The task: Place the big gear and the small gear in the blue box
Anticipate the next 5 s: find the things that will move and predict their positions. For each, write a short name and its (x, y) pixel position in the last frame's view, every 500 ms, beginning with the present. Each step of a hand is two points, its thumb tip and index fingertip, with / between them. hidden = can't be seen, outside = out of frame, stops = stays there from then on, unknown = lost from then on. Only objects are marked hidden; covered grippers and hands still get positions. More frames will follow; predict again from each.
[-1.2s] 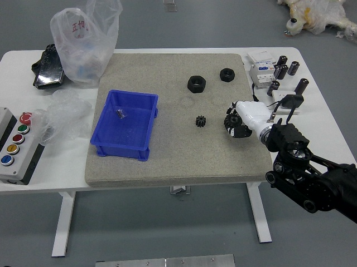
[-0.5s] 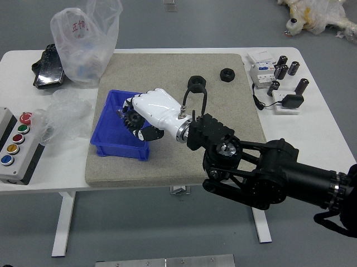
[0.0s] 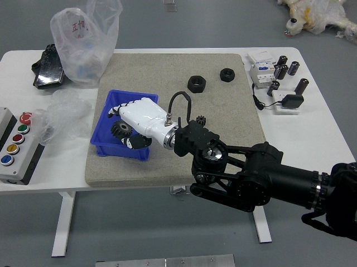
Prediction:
big black gear: (122, 130) (118, 141) (123, 142) stops
small black gear: (201, 121) hidden (201, 121) (201, 121) (201, 123) (181, 115) (126, 125) (128, 132) (136, 130) stops
white five-fingered robot hand: (123, 140)/(109, 116) (128, 120)/(124, 73) (190, 116)/(200, 93) (193, 126)/(197, 105) (199, 131)/(199, 117) (180, 122)/(177, 109) (126, 134)/(119, 118) (126, 140)/(120, 123) (132, 128)/(125, 101) (181, 98)/(177, 67) (236, 87)/(234, 56)

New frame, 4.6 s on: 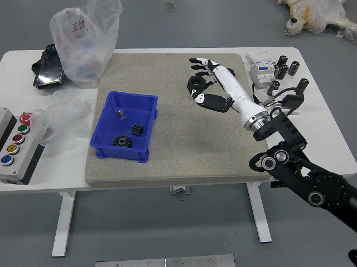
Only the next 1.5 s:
white five-fingered robot hand: (192, 91)/(190, 60) (247, 86)/(244, 55) (295, 80)/(292, 49) (308, 75)/(306, 43)

